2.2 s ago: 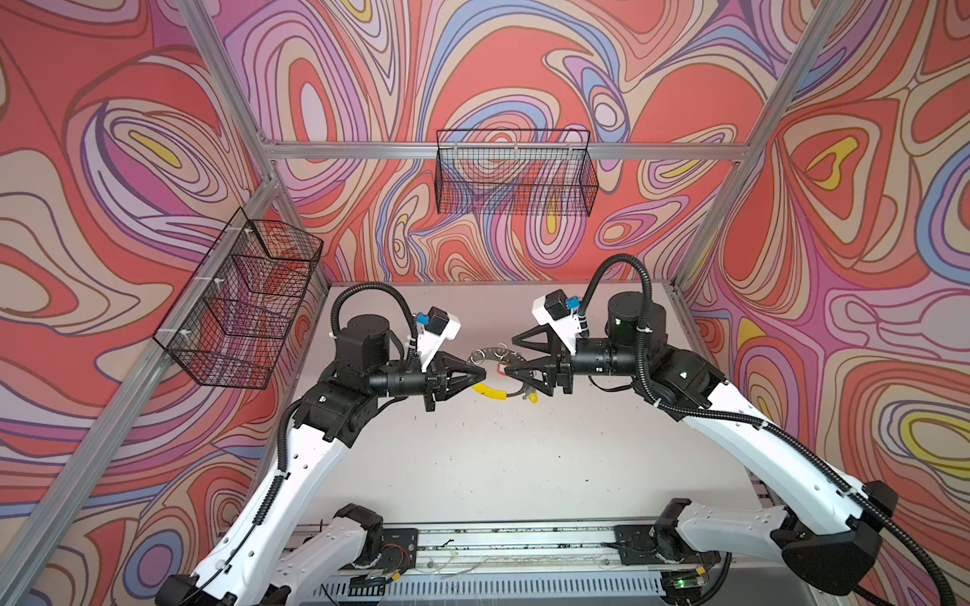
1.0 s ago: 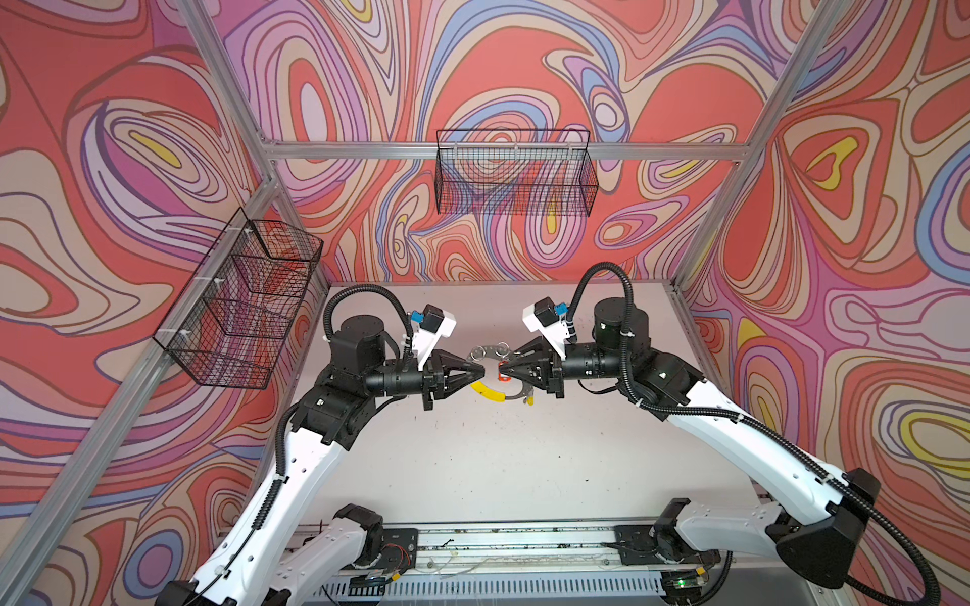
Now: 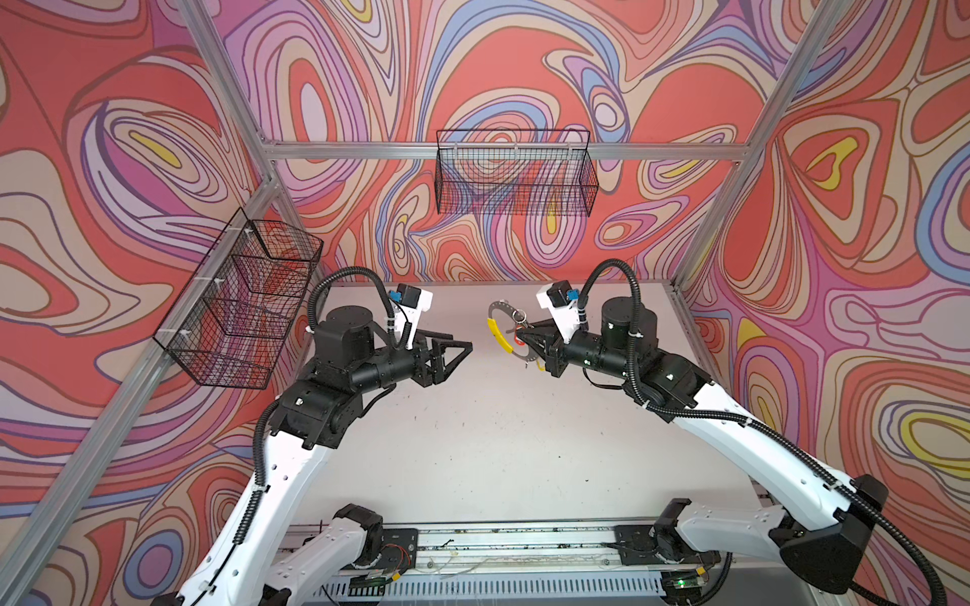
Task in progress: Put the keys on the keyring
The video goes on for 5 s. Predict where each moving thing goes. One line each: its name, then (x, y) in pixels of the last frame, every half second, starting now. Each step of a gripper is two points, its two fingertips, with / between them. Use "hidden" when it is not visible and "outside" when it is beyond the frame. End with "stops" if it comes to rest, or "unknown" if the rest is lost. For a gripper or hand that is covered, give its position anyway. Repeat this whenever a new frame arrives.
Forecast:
large metal keyring with yellow sleeve: (512, 329) (520, 330) (512, 332) (514, 339) (504, 346) (499, 344) (496, 338) (493, 332) (490, 333) stops
key with yellow tag: (540, 365) (520, 370) hidden hidden hidden hidden hidden hidden hidden hidden hidden
robot's left gripper: (454, 339)/(471, 347) (492, 304)/(512, 306) (469, 311)/(492, 310) (471, 328)/(487, 316) (482, 328)/(491, 319) (484, 332)/(485, 331) (475, 322)/(475, 322) (472, 320)/(472, 320) (473, 323)/(473, 322) (469, 330)/(469, 329) (444, 329)/(453, 320)
robot's right gripper: (517, 332)/(518, 331) (513, 328)/(514, 327) (513, 336)/(515, 335) (521, 343)/(522, 342) (501, 350)/(502, 348) (498, 358)/(501, 353) (498, 368)/(515, 341) (488, 380)/(501, 355) (495, 361)/(503, 346) (501, 353)/(501, 352) (500, 347)/(500, 347)

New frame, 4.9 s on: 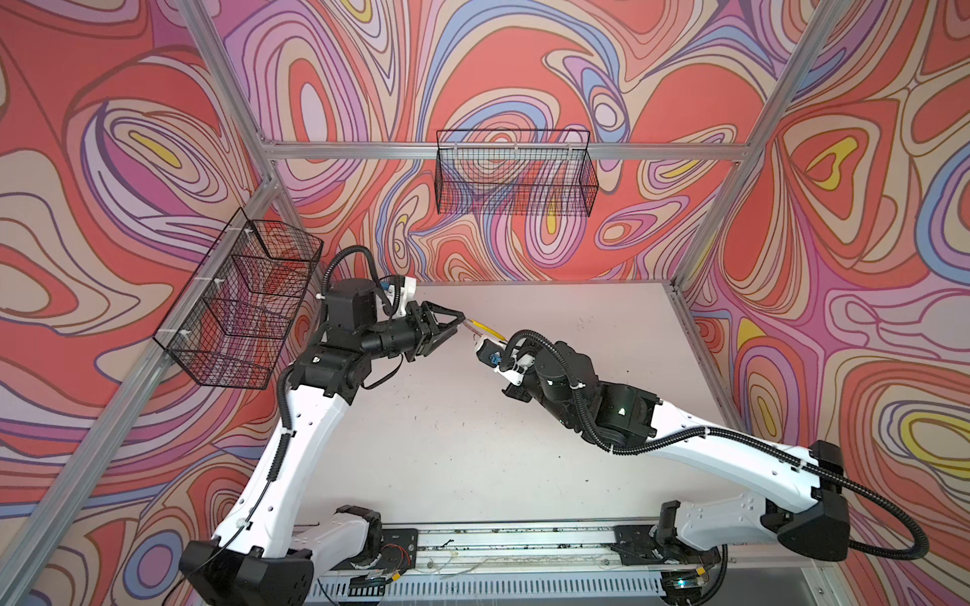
robot's left gripper: (456, 328)/(464, 317) (439, 347)/(453, 352) (461, 340)/(476, 351) (466, 334)/(482, 346) (462, 337)/(478, 350) stops
robot's right gripper: (500, 345)/(500, 345) (493, 350)/(493, 350) (493, 360)/(493, 360) stops

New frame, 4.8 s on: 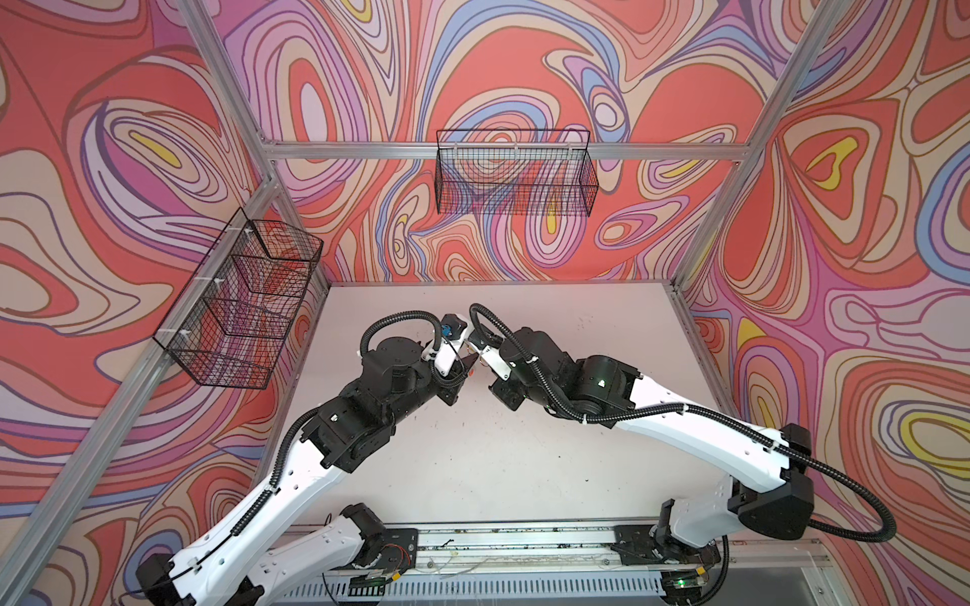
robot's left gripper: (465, 344)/(478, 355) (463, 345)/(474, 353) (465, 345)/(474, 352) (469, 347)/(475, 352) (462, 346)/(473, 355) (463, 344)/(475, 355) (462, 346)/(474, 358) (461, 346)/(471, 354) (466, 345)/(468, 347) stops

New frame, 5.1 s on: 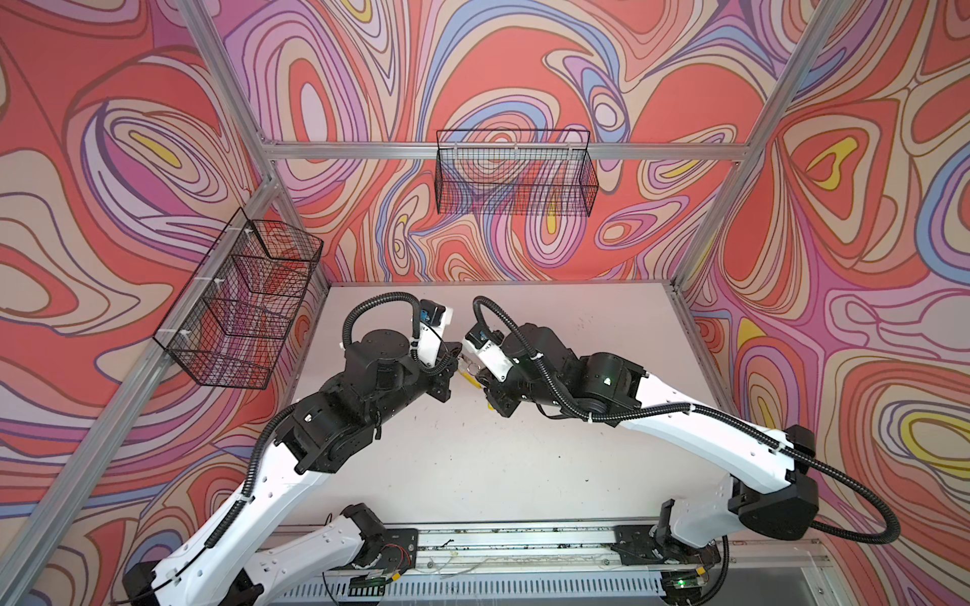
large metal keyring with yellow sleeve: (477, 368) (464, 362) (478, 367) (487, 366) (477, 357) (472, 351) (480, 350) stops
key with red tag: hidden (468, 373) hidden hidden hidden hidden (482, 341) hidden hidden hidden hidden
key with yellow tag: (491, 406) hidden (505, 405) (520, 391) (496, 398) (480, 403) (494, 394) (495, 388) stops
robot's left gripper: (461, 346)/(461, 346) (469, 349)/(469, 349) (474, 346)/(474, 346) (473, 344)/(473, 344) (475, 345)/(475, 345) (475, 345)/(475, 345) (462, 324)/(481, 330) (470, 335)/(482, 338) (477, 336)/(486, 339) stops
robot's right gripper: (478, 377)/(478, 377) (472, 388)/(484, 371) (470, 374)/(487, 352) (469, 353)/(486, 337) (474, 356)/(477, 352) (476, 360)/(476, 360) (486, 352)/(486, 352) stops

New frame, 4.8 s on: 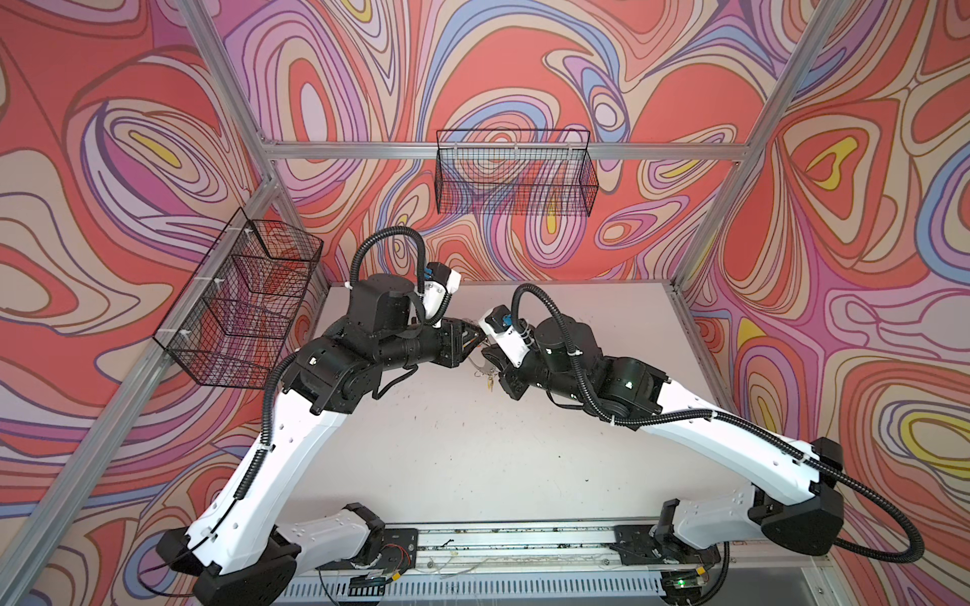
robot's right gripper: (484, 352)/(484, 352) (483, 353)/(483, 353) (475, 363)/(492, 342) (472, 342)/(489, 325) (477, 336)/(487, 325) (479, 341)/(492, 328) (480, 350)/(497, 329) (468, 341)/(485, 323) (480, 337)/(483, 334) stops

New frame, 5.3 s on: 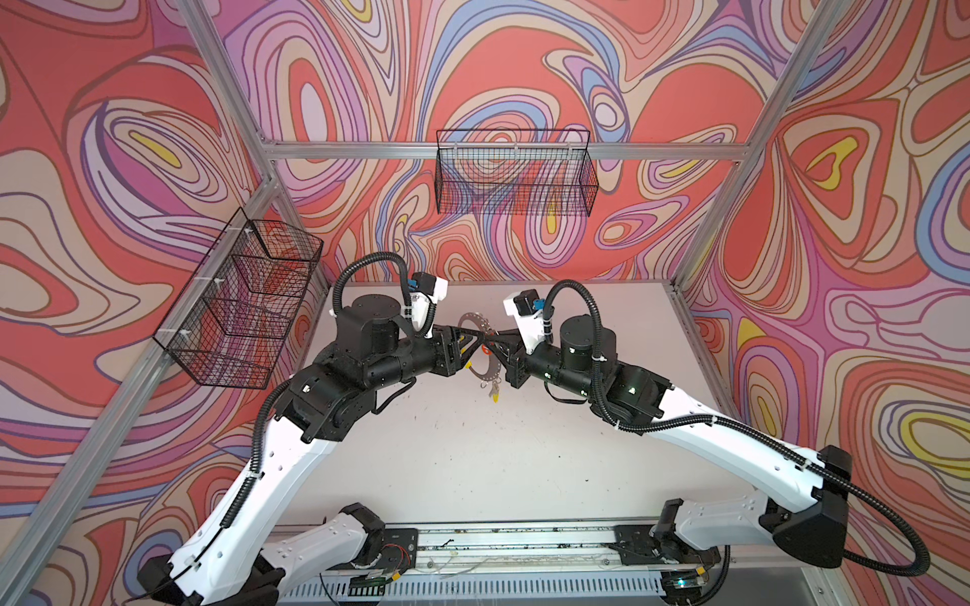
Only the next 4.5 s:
robot's left gripper: (473, 335)/(484, 336) (481, 325)/(490, 326) (487, 324)/(488, 324) (486, 323)/(486, 323) (480, 326)/(493, 326) (481, 322)/(493, 322) (489, 322)/(489, 322) (480, 322)/(480, 322) (488, 341)/(488, 341) (487, 341)/(487, 341)

